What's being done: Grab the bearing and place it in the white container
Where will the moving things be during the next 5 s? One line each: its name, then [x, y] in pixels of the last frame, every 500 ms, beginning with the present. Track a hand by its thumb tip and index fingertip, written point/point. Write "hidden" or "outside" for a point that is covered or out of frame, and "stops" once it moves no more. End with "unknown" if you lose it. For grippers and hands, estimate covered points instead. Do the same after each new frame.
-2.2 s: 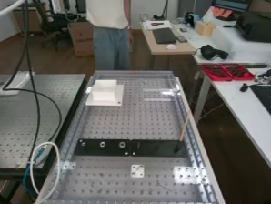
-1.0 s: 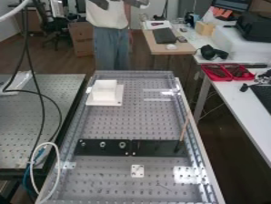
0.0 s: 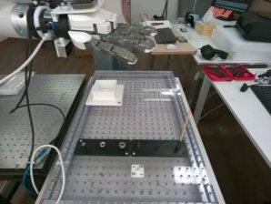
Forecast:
five-fingered robot hand: [119, 37]/[143, 29] [115, 63]/[136, 56] [111, 88]/[130, 84] [107, 114]/[123, 112] [112, 119]/[126, 117] [116, 125]/[129, 121] [120, 132]/[132, 129] [121, 140]/[133, 138] [119, 143]/[131, 141] stops
human hand, black glove on the left: outside outside outside [112, 18]/[119, 20] [114, 20]/[121, 23] [117, 24]/[123, 26] [119, 30]/[126, 34] [120, 33]/[127, 36] stops

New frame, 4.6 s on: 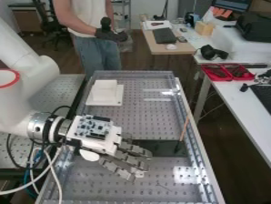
five-fingered robot hand: [119, 143]/[131, 141] [120, 144]/[132, 142] [120, 145]/[132, 142] [120, 145]/[133, 142] [120, 145]/[133, 142] [121, 145]/[133, 143] [121, 145]/[133, 143] [121, 145]/[133, 142] [123, 138]/[134, 136] [118, 119]/[129, 117] [114, 101]/[123, 99]
human hand, black glove on the left: [120, 34]/[127, 37] [120, 35]/[127, 37] [120, 35]/[127, 37] [120, 35]/[127, 37] [120, 35]/[127, 37] [120, 35]/[127, 37] [120, 35]/[127, 38] [120, 35]/[127, 37] [120, 32]/[127, 36] [115, 25]/[122, 28] [110, 18]/[117, 21]

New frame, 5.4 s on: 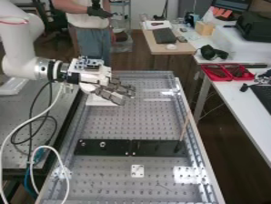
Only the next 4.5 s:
five-fingered robot hand: [110, 86]/[119, 84] [105, 75]/[115, 71] [103, 75]/[113, 69] [102, 79]/[114, 74] [103, 76]/[117, 72] [115, 48]/[134, 40] [127, 30]/[150, 20] [129, 22]/[153, 13] [122, 19]/[145, 11] [113, 19]/[137, 10]
human hand, bare on the right: [114, 40]/[113, 44] [114, 39]/[113, 43] [115, 38]/[113, 42] [119, 38]/[119, 41] [128, 37]/[131, 39] [153, 34]/[161, 34] outside outside outside outside

